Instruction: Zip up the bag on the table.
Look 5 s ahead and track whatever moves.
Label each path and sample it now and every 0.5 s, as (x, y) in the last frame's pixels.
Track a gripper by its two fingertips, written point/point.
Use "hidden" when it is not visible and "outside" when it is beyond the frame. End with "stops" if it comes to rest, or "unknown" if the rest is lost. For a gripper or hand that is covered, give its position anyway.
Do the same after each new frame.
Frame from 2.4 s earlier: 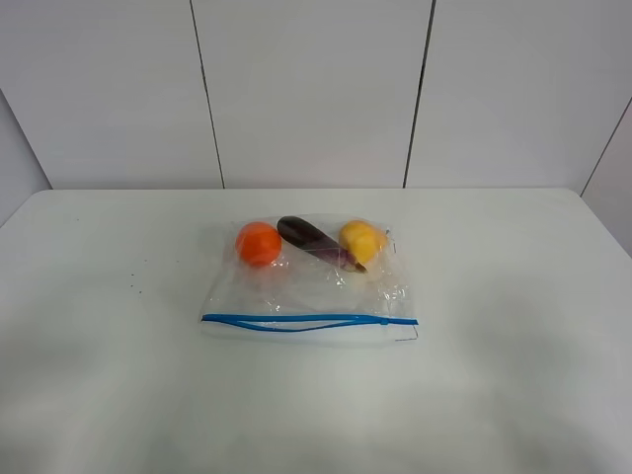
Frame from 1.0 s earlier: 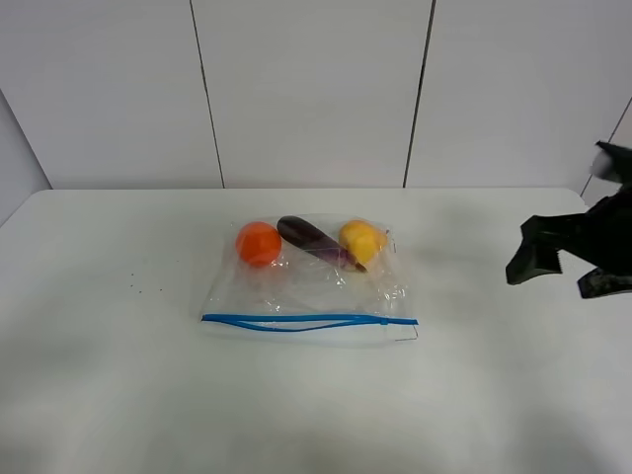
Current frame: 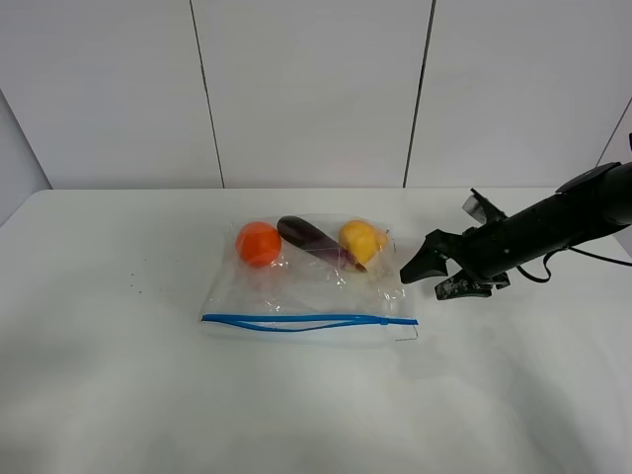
clear blue-zipper bag of produce: (309, 273) (309, 273) (309, 273) (309, 273) (309, 273) (308, 273) (302, 257) (299, 243) (300, 237) stops
right gripper: (402, 281)/(436, 297) (391, 304)/(420, 320) (382, 304)/(409, 317) (384, 308)/(401, 317) (386, 311)/(393, 317) (383, 310)/(388, 315) (375, 287)/(378, 292) (372, 261)/(373, 267) (373, 250)/(374, 256) stops

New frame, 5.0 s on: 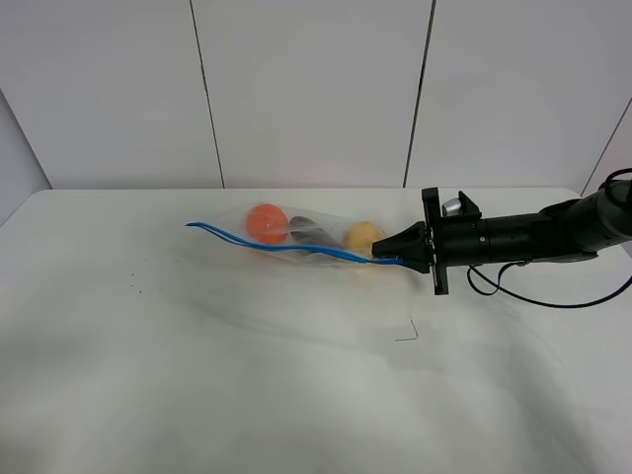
left gripper: outside outside (44, 232)/(4, 172) (149, 228)/(110, 172) (280, 252)/(251, 196) (353, 261)/(335, 208) (375, 278)/(361, 225) (377, 281)/(364, 230) (372, 280)/(360, 231) (369, 270)/(360, 236) (366, 254)/(363, 244)

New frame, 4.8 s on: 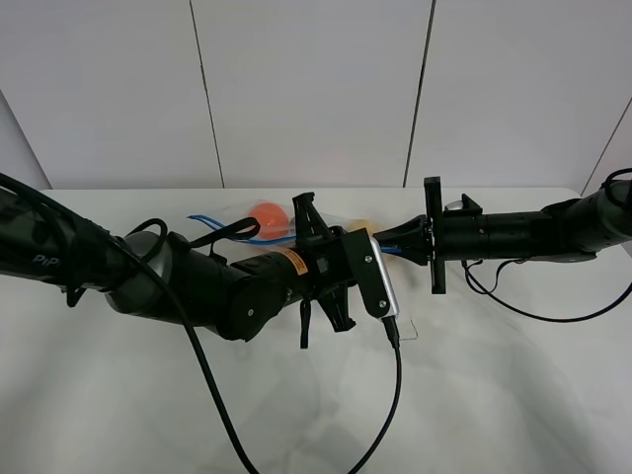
left gripper: (367, 259)/(362, 242) (365, 250)/(363, 244) (363, 249)/(362, 245) (348, 247)/(347, 243) (330, 244)/(329, 240) (294, 242)/(293, 238) (244, 238)/(243, 234) (215, 227)/(214, 223) (198, 223)/(197, 218) (181, 232)/(174, 219) (166, 247)/(153, 226)

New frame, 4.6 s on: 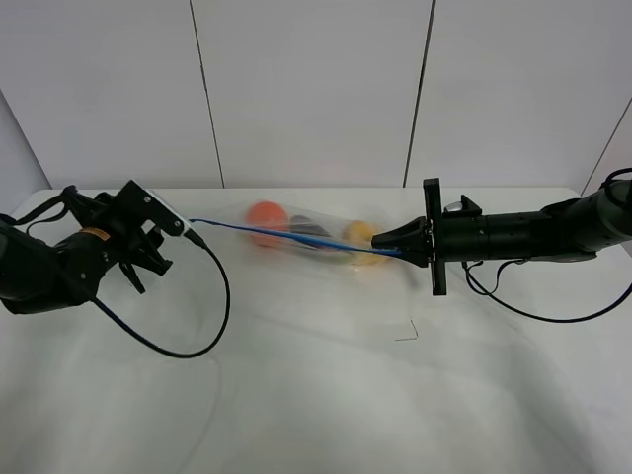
left gripper: (178, 234)/(170, 219) (165, 248)/(151, 227) (163, 258)/(143, 258) (175, 268)/(135, 275) (145, 265)/(94, 271) (115, 256)/(58, 261) (69, 315)/(19, 319) (15, 436)/(0, 438) (2, 449)/(0, 452) outside outside

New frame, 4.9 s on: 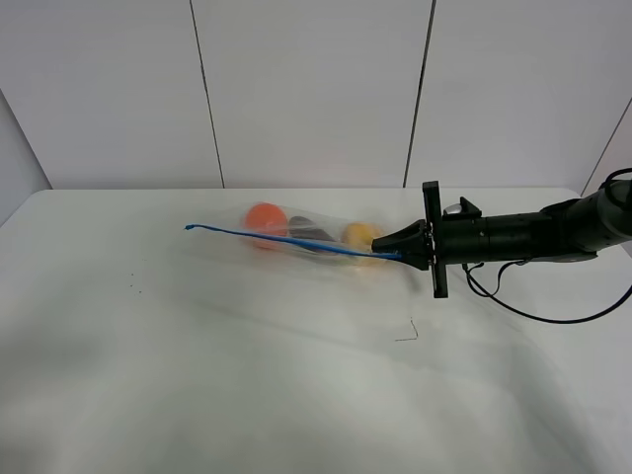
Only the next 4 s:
clear blue-zipper bag of produce: (299, 236) (298, 254) (298, 273) (298, 280) stops
right gripper: (372, 244)/(373, 250) (368, 235)/(381, 278) (393, 225)/(429, 264) (452, 220)/(511, 233) (499, 238)/(573, 243) (534, 272)/(620, 278) (583, 376)/(630, 380) (617, 398)/(630, 402) (630, 392)/(630, 396)

